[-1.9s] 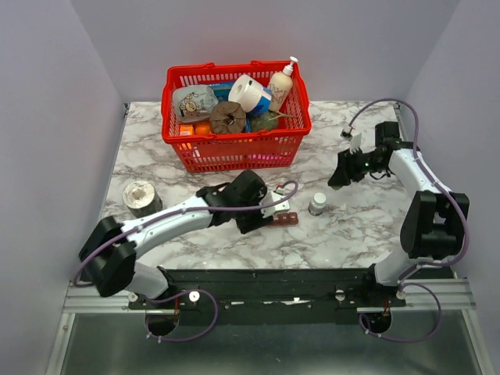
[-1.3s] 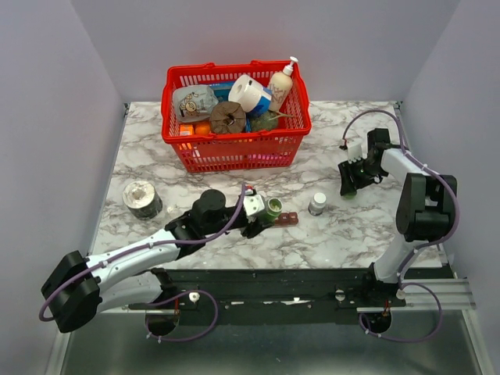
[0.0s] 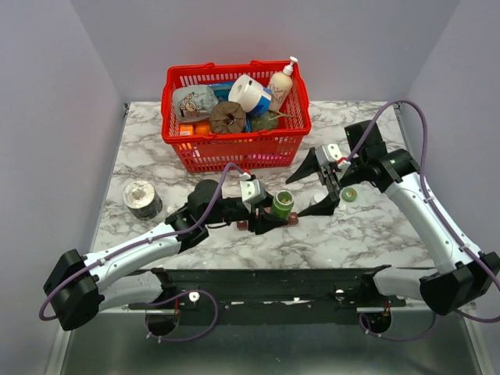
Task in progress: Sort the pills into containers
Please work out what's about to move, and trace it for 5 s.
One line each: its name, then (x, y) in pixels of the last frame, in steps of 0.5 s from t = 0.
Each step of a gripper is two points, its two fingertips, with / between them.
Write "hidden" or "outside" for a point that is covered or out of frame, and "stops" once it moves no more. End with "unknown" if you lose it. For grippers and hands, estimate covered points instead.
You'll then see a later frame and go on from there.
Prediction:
green pill bottle: (281, 205) (281, 202) (280, 200) (279, 197) (278, 193) (277, 191) (252, 170) (236, 137) (242, 149) (248, 161) (253, 191)
robot's left gripper: (285, 206)/(289, 221) (285, 204)/(289, 219) (284, 202)/(289, 216) (279, 191)/(287, 211) (278, 190)/(287, 210) (280, 193)/(285, 204) (256, 173)/(263, 183) (240, 132)/(247, 147) (245, 144)/(252, 157) (248, 150)/(253, 165) (252, 195)/(255, 209)
robot's right gripper: (297, 214)/(286, 183) (288, 216)/(278, 189) (281, 208)/(275, 192) (279, 204)/(273, 189) (278, 199)/(273, 183) (278, 197)/(272, 182) (296, 152)/(301, 125) (304, 161)/(315, 140) (308, 158)/(320, 138) (310, 157)/(322, 137) (327, 163)/(343, 143)

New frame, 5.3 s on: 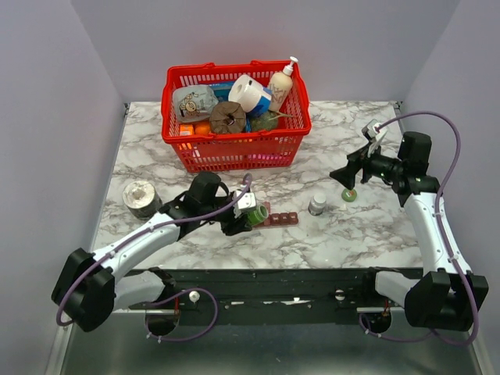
green pill bottle: (255, 216) (256, 219) hidden hidden hidden (246, 222) stops

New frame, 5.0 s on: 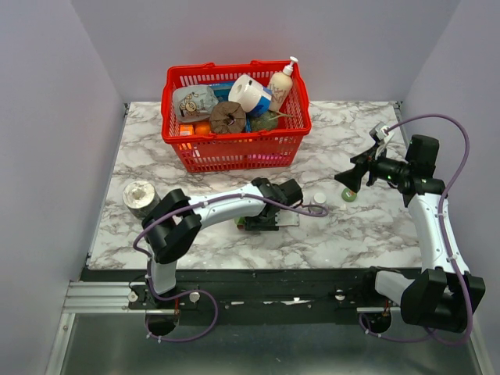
green pill bottle: (246, 221) (248, 222) hidden hidden hidden hidden hidden hidden (259, 220) (258, 225) (257, 230)
robot's left gripper: (246, 213)/(246, 226) (247, 212)/(247, 225) (248, 210)/(247, 223) (248, 211)/(246, 225) (247, 210)/(245, 223) (246, 210)/(244, 224) (245, 212)/(245, 226) (243, 213)/(246, 226) (251, 215)/(258, 228) (263, 222)/(269, 237) (261, 227)/(266, 242)
robot's right gripper: (336, 175)/(351, 160) (336, 176)/(351, 161) (337, 176)/(351, 161) (338, 176)/(352, 160) (338, 176)/(353, 160) (339, 176)/(353, 161) (338, 176)/(353, 161) (338, 177)/(352, 162) (338, 196)/(347, 172) (350, 209)/(352, 184) (350, 202)/(352, 179)

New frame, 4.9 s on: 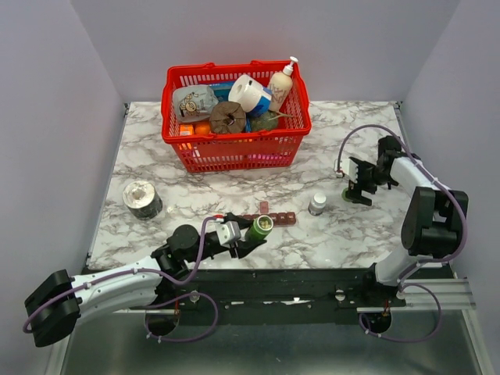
green pill bottle: (258, 230) (256, 230) (259, 231) (274, 232) (281, 228) (281, 228) (278, 227) (270, 216) (266, 207) (271, 216) (272, 223)
green bottle cap: (349, 194) hidden (344, 193) (311, 191) (292, 219) (288, 220) (285, 218) (277, 208) (272, 198) (278, 210) (279, 217)
robot's left gripper: (262, 225)/(267, 240) (260, 226)/(265, 241) (260, 227)/(265, 242) (279, 228)/(281, 243) (283, 228)/(285, 242) (283, 229)/(285, 243) (279, 230)/(281, 243) (267, 214)/(273, 227) (263, 203)/(270, 216) (270, 217)/(273, 232) (272, 223)/(274, 238)
robot's right gripper: (352, 202)/(354, 178) (347, 204)/(350, 184) (348, 197)/(351, 187) (306, 205)/(303, 190) (296, 227)/(290, 211) (292, 229)/(285, 214) (287, 229)/(280, 215) (276, 216)/(276, 203) (266, 214)/(272, 199) (291, 227)/(276, 196) (286, 233)/(271, 209)

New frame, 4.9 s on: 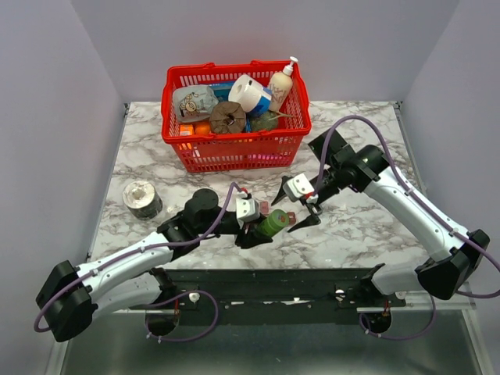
green pill bottle: (272, 224) (270, 220) (270, 204) (274, 218) (275, 221) (268, 210) (271, 195) (273, 215) (277, 221) (273, 209) (268, 196)
green bottle cap: (280, 218) (278, 214) (275, 195) (282, 212) (283, 215) (273, 202) (277, 187) (281, 208) (286, 215) (280, 202) (274, 188)
robot's left gripper: (272, 224)/(273, 239) (270, 220)/(273, 234) (265, 200)/(274, 212) (274, 217)/(278, 232) (276, 223)/(276, 237) (270, 212)/(274, 226) (270, 193)/(279, 207) (274, 215)/(276, 229) (278, 223)/(277, 236) (271, 207)/(276, 221) (263, 193)/(274, 204)
robot's right gripper: (287, 231)/(272, 206) (277, 226)/(269, 210) (268, 199)/(273, 191) (287, 214)/(276, 183) (292, 234)/(275, 208) (274, 214)/(270, 199) (271, 201)/(277, 187) (294, 226)/(278, 195) (287, 229)/(274, 209) (273, 210)/(271, 195) (267, 192)/(273, 184)

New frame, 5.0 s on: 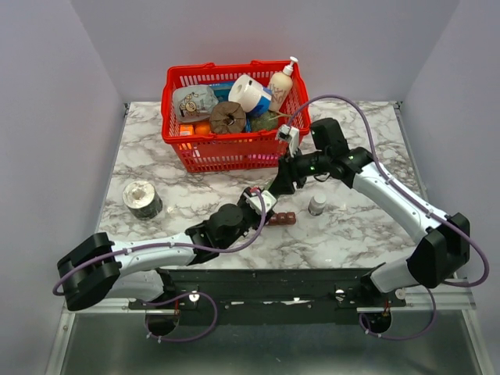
green pill bottle: (268, 196) (269, 200) (273, 215) (273, 214) (266, 204) (271, 203) (281, 202) (339, 160) (340, 114) (337, 117) (335, 120)
green bottle cap: (273, 188) (276, 191) (281, 208) (280, 206) (267, 195) (272, 192) (281, 189) (342, 150) (341, 106) (338, 108) (336, 111)
robot's left gripper: (263, 193)/(274, 204) (271, 196)/(277, 211) (275, 216)/(277, 230) (275, 214)/(277, 228) (269, 202)/(276, 215) (268, 201)/(275, 213) (252, 181)/(270, 203) (227, 181)/(246, 202) (215, 183)/(236, 203) (217, 185)/(237, 206) (233, 199)/(244, 224)
robot's right gripper: (267, 192)/(273, 184) (283, 199)/(274, 167) (287, 230)/(271, 201) (281, 220)/(273, 203) (266, 211)/(262, 196) (264, 208)/(261, 193) (278, 201)/(278, 188) (334, 148)/(347, 144) (335, 103)/(349, 102) (331, 110)/(343, 109) (326, 111)/(346, 108)

